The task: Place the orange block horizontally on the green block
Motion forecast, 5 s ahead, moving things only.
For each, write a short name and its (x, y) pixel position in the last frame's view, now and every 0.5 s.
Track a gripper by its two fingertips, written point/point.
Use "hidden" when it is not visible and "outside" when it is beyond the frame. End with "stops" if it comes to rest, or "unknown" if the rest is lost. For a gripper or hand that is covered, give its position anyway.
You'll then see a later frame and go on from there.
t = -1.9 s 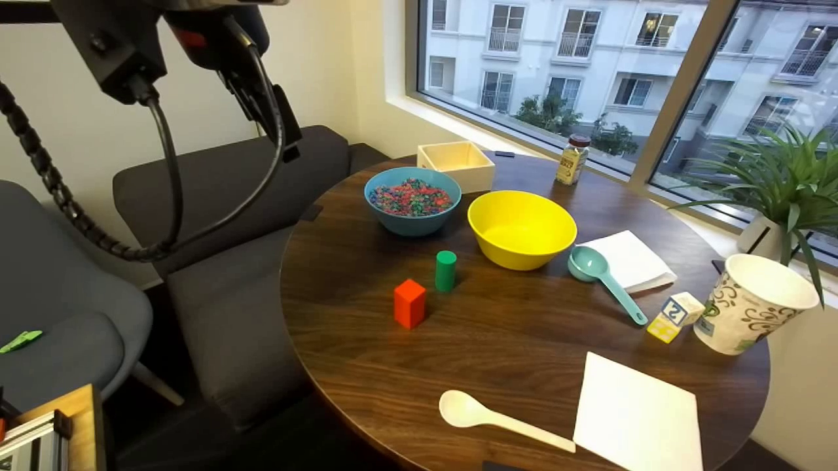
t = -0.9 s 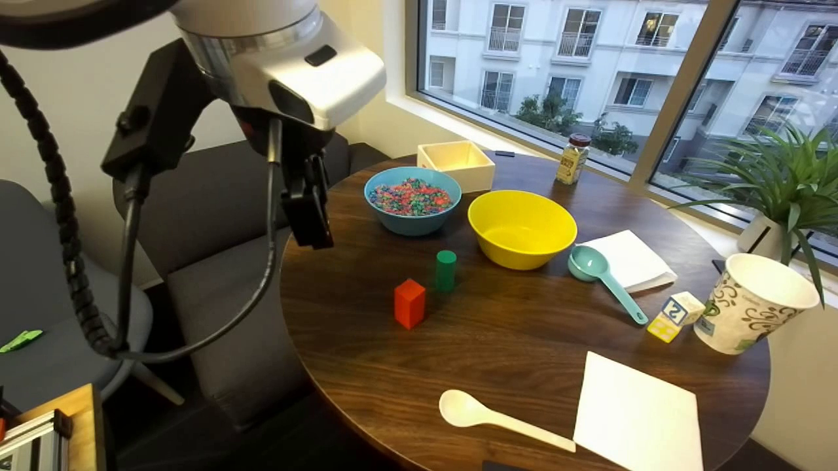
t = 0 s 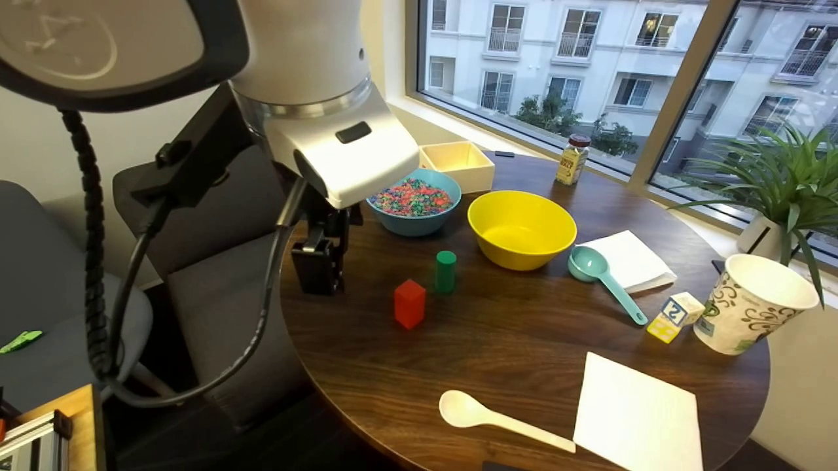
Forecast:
orange block: (410, 304) hidden hidden hidden hidden hidden hidden hidden hidden (409, 259) (422, 263)
gripper: (337, 292)/(354, 230) (356, 344)/(391, 277) (363, 344)/(408, 283) (369, 342)/(415, 289) (382, 341)/(429, 292) (383, 332)/(431, 288) (388, 326)/(421, 297) (394, 318)/(411, 304) (393, 303)/(410, 289) (395, 279)/(411, 265) (402, 282)/(416, 269)

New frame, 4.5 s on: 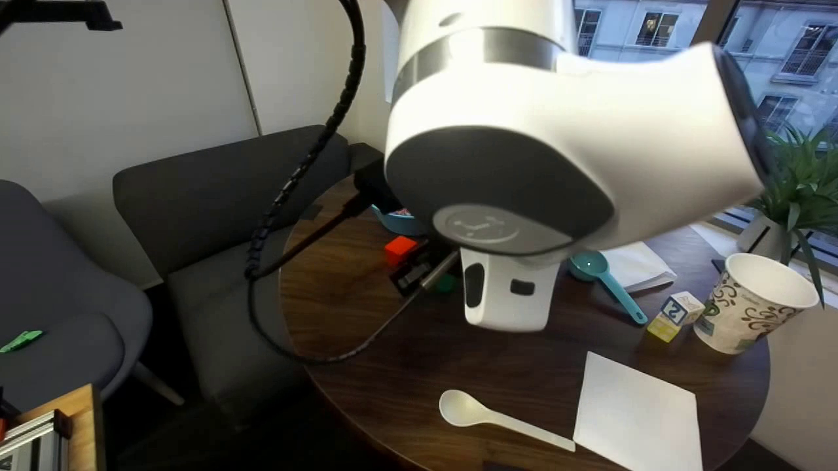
orange block: (409, 259) (423, 263) (438, 267) (452, 266) (448, 252) stops
gripper: (395, 279)/(411, 266) (404, 283)/(417, 270) (436, 285)/(447, 272) (453, 274)/(462, 261) (451, 258)/(459, 246) stops

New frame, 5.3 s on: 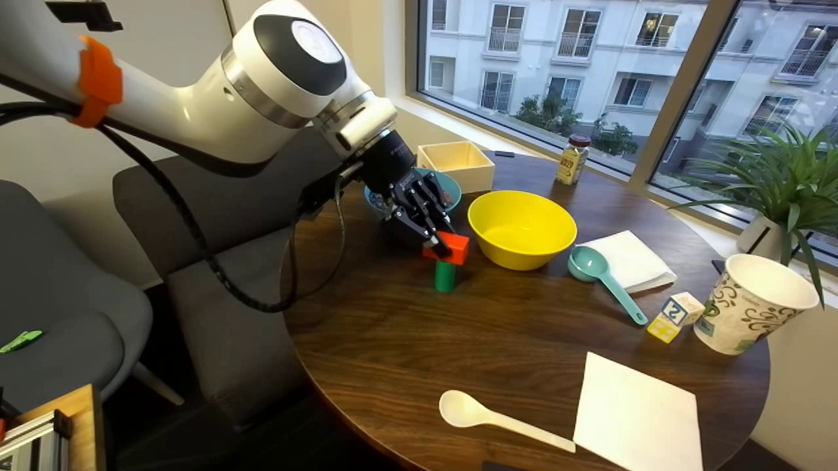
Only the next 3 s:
gripper: (448, 253)/(454, 241) (449, 254)/(455, 242) (450, 255)/(456, 242) (445, 260)/(458, 236) (441, 257)/(463, 222) (441, 241)/(466, 199) (428, 231)/(455, 185)

